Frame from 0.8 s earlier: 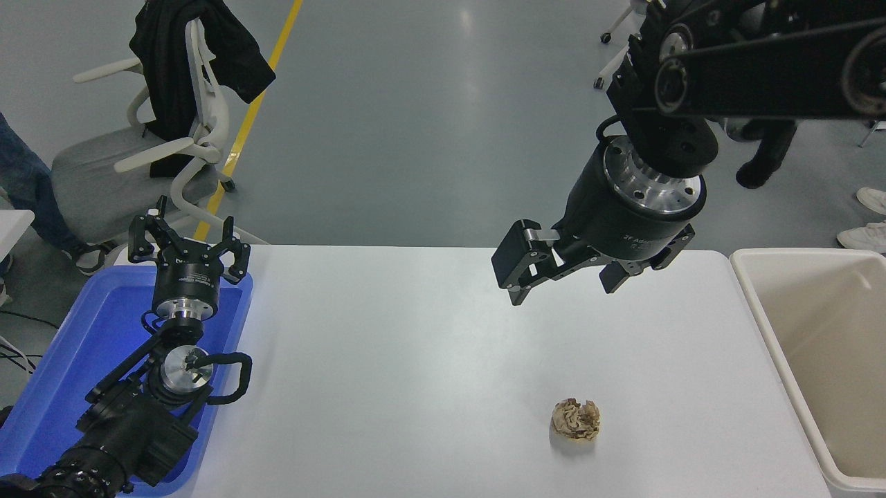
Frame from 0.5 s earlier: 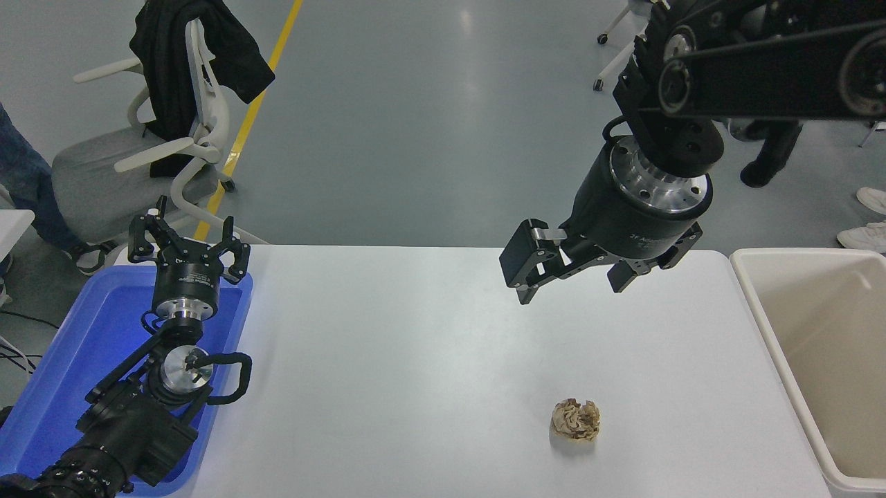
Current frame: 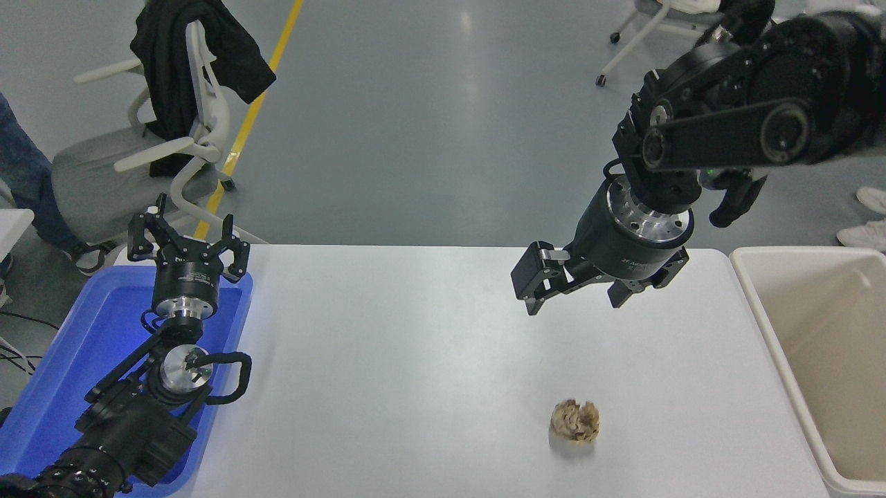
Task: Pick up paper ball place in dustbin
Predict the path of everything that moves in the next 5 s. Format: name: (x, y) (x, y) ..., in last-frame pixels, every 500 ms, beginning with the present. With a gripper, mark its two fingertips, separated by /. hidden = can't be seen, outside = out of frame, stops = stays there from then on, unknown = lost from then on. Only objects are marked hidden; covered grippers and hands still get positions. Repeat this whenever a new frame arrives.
crumpled brown paper ball: (576, 419) (576, 419) (576, 419) (576, 419) (576, 425) (607, 397) (684, 292) (766, 248) hidden hidden hidden
robot's right gripper: (537, 305)/(613, 300) (561, 360)/(624, 358) (545, 399)/(602, 401) (542, 421)/(595, 419) (568, 425)/(568, 425) (598, 398)/(598, 398) (672, 290)/(672, 290) (737, 240)/(737, 240) outside outside outside

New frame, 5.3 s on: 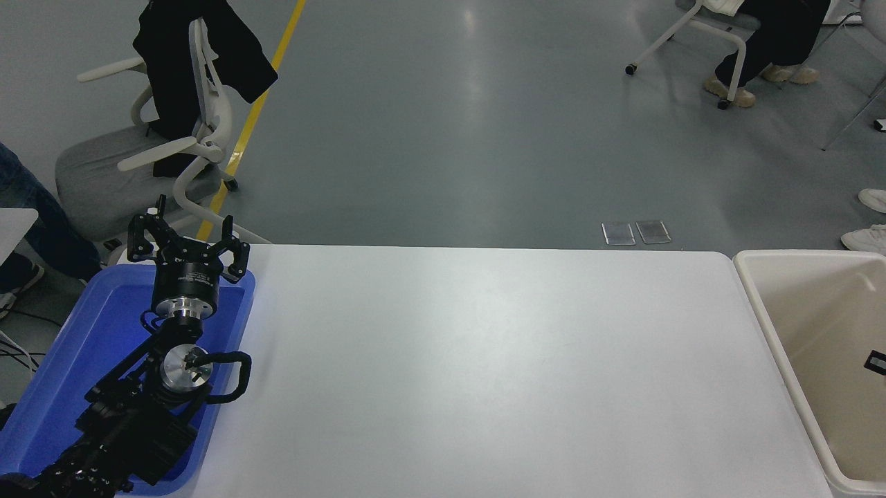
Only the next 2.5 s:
robot's right gripper: outside (874, 350)/outside (859, 337)/outside (823, 311)/(878, 345) (750, 223)/(774, 267) (681, 174)/(670, 226)

